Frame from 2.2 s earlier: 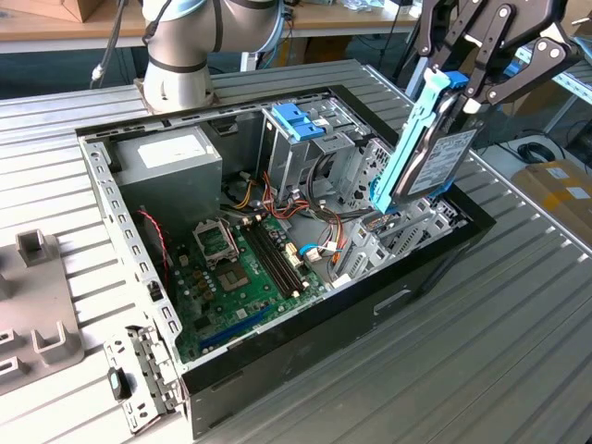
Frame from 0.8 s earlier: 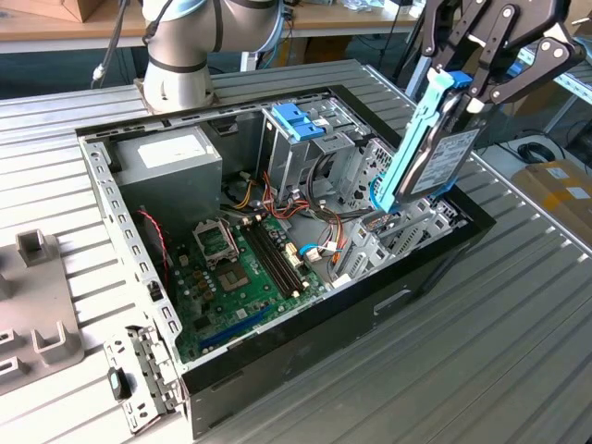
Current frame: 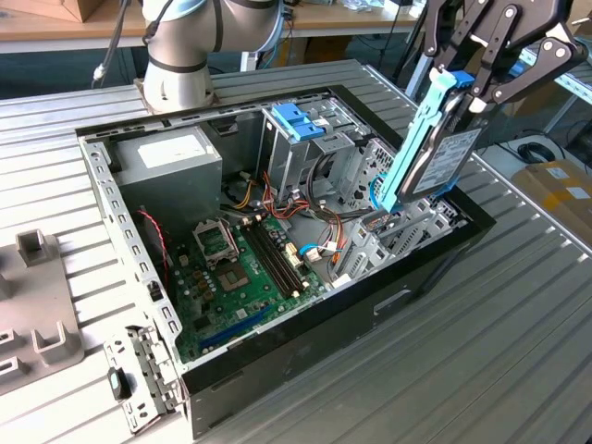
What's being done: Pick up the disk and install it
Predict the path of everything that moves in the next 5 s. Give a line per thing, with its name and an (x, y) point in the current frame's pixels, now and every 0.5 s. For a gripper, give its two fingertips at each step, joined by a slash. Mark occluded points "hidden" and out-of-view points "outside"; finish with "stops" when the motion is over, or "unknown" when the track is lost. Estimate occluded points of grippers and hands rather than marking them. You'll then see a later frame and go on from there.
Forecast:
hard disk in blue caddy: (443, 137) (446, 137) (449, 137) (451, 136) (454, 135) (456, 135) (458, 135) (460, 134) (462, 134) stops
gripper: (435, 111)/(455, 127) (437, 111)/(458, 127) (440, 111)/(460, 126) (443, 110)/(463, 125) (446, 110)/(466, 125) (449, 109)/(469, 124) (451, 109)/(471, 124) (453, 108)/(473, 123) (455, 108)/(476, 123) stops

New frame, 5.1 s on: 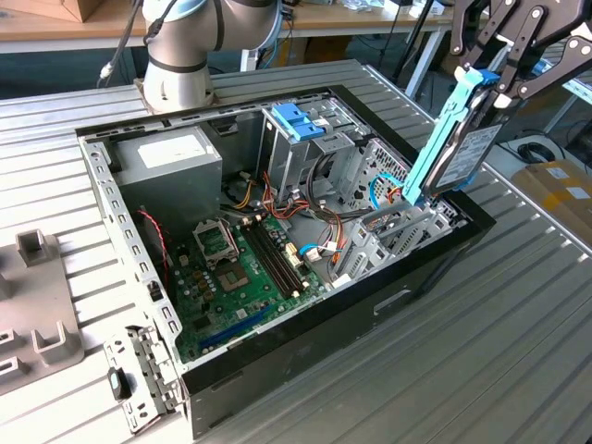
gripper: (459, 107)/(480, 122) (461, 107)/(481, 122) (463, 107)/(483, 121) (465, 106)/(485, 121) (467, 106)/(488, 120) (470, 105)/(490, 119) (471, 105)/(491, 119) (470, 105)/(490, 119) (465, 107)/(485, 121) (465, 112)/(484, 128) (468, 117)/(488, 133)

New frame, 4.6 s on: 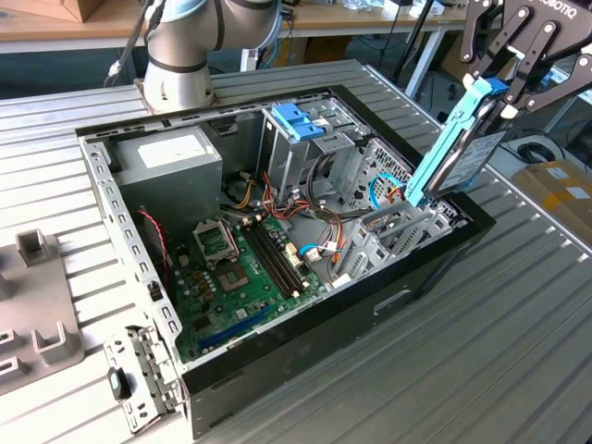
hard disk in blue caddy: (471, 139) (471, 141) (469, 144) (466, 146) (462, 150) (462, 154) (462, 159) (462, 163) (461, 166) (457, 170) (454, 172)
gripper: (466, 113)/(485, 129) (468, 117)/(487, 134) (463, 117)/(482, 134) (462, 120)/(481, 138) (459, 124)/(477, 142) (457, 129)/(476, 146) (458, 133)/(477, 151) (458, 138)/(477, 156) (456, 143)/(475, 161) (453, 147)/(472, 165) (451, 150)/(469, 169)

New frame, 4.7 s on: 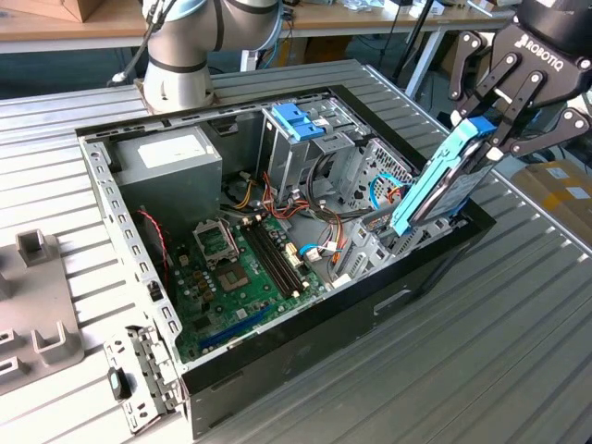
hard disk in blue caddy: (456, 172) (452, 172) (449, 171) (445, 171) (440, 170) (435, 167) (429, 163) (424, 159) (421, 161) (419, 164) (417, 166)
gripper: (452, 149)/(470, 167) (450, 151)/(468, 169) (446, 150)/(464, 168) (441, 149)/(459, 166) (436, 148)/(453, 165) (432, 145)/(449, 163) (426, 141)/(443, 158) (420, 137)/(437, 154) (418, 140)/(434, 156) (415, 142)/(431, 159) (413, 145)/(429, 162)

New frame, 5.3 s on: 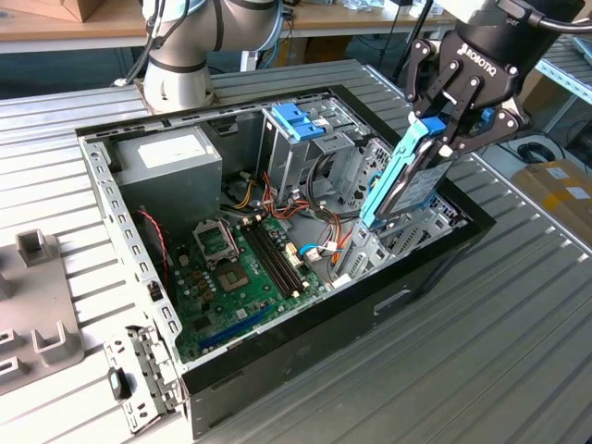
hard disk in blue caddy: (416, 167) (415, 169) (414, 169) (414, 169) (416, 168) (418, 168) (418, 172) (418, 175) (417, 177) stops
gripper: (412, 147)/(428, 163) (411, 149)/(426, 165) (410, 151)/(426, 167) (410, 150)/(426, 167) (413, 146)/(429, 163) (413, 148)/(429, 165) (413, 151)/(429, 168) (413, 154)/(429, 171) (412, 157)/(427, 174) (411, 160)/(426, 176) (409, 161)/(425, 178)

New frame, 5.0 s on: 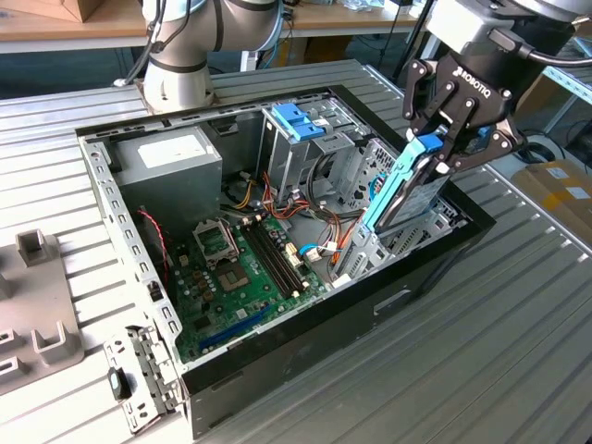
hard disk in blue caddy: (414, 181) (414, 183) (414, 184) (412, 185) (412, 187) (411, 187) (411, 188) (410, 189) (409, 191) stops
gripper: (409, 161)/(425, 178) (409, 163)/(424, 180) (408, 164)/(423, 181) (407, 165)/(423, 182) (407, 166)/(422, 183) (406, 167)/(421, 184) (406, 168)/(421, 185) (405, 169)/(420, 186) (404, 171)/(419, 188) (403, 174)/(417, 190) (401, 176)/(416, 192)

